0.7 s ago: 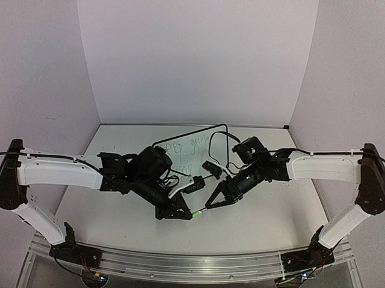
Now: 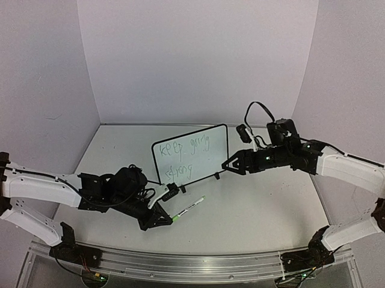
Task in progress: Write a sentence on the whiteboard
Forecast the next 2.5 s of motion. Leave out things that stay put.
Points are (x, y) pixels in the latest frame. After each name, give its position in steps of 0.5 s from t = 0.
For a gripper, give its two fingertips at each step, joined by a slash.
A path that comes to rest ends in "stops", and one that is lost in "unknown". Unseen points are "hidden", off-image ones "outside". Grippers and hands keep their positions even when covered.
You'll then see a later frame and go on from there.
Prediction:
white marker with green cap: (188, 208) (157, 193) (142, 187) (144, 193) stops
left gripper: (171, 224)/(173, 220) (149, 208)/(148, 204) (138, 199)/(136, 195) (141, 196)/(138, 190) (136, 176)/(133, 168) (111, 146)/(109, 132)
right gripper: (223, 167)/(222, 164) (236, 164)/(235, 161) (246, 163)/(245, 159) (253, 165)/(250, 159) (261, 166)/(257, 157) (284, 168)/(283, 152)

